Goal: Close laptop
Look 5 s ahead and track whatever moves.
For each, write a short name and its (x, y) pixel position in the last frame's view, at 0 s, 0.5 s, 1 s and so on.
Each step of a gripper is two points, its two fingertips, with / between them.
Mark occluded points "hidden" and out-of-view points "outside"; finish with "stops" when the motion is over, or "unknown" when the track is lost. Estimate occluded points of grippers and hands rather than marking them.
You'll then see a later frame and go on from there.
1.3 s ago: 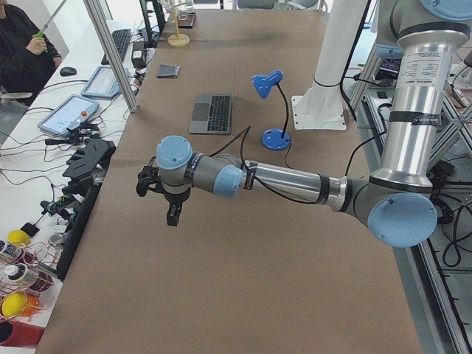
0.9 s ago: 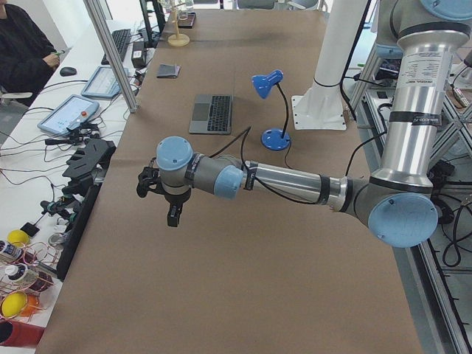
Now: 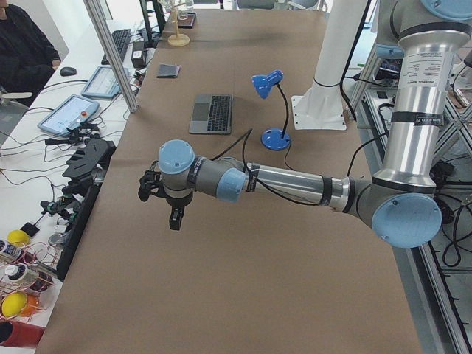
robot's left gripper: (178, 225)/(184, 200) (178, 224)/(184, 200) (174, 217)/(180, 193) (172, 185)/(175, 162) (180, 142)/(180, 122) (201, 118)/(199, 99) (222, 107)/(219, 90) (231, 96)/(230, 94) (237, 96)/(237, 96) (240, 97)/(240, 97) (241, 98)/(241, 98)
robot's right gripper: (223, 9)/(223, 3) (222, 9)/(223, 3) (221, 11)/(221, 5) (216, 10)/(215, 5) (211, 14)/(212, 11) (220, 25)/(221, 23) (232, 37)/(232, 35) (243, 47)/(243, 47) (250, 58)/(250, 58) (251, 62)/(251, 62) (246, 66)/(246, 66)

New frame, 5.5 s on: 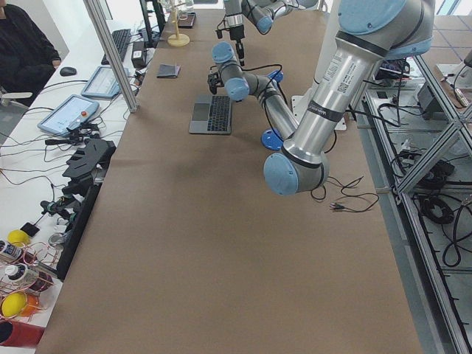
robot's left gripper: (241, 99)/(241, 99) (241, 98)/(241, 98) (237, 95)/(237, 95) (223, 95)/(223, 95) (211, 96)/(211, 96) (207, 99)/(207, 99) (200, 102)/(200, 102) (196, 109)/(196, 109) (198, 114)/(198, 114) (200, 114)/(200, 114) (199, 105)/(199, 105)
robot's right gripper: (243, 66)/(243, 66) (238, 68)/(238, 68) (231, 66)/(231, 66) (225, 68)/(225, 68) (216, 72)/(216, 72) (204, 79)/(204, 79) (198, 84)/(198, 84) (198, 93)/(198, 93) (199, 100)/(199, 100) (198, 101)/(198, 101) (193, 87)/(193, 87)

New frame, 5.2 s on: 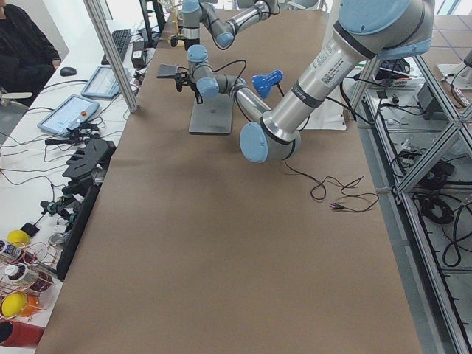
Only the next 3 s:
robot's left gripper: (200, 103)/(200, 103) (194, 116)/(192, 106) (185, 130)/(186, 115) (186, 172)/(188, 154) (190, 205)/(193, 183) (190, 227)/(193, 202) (194, 241)/(195, 216)
robot's right gripper: (194, 77)/(194, 77) (195, 47)/(197, 45) (200, 25)/(200, 18) (214, 15)/(213, 9) (222, 13)/(222, 8) stops

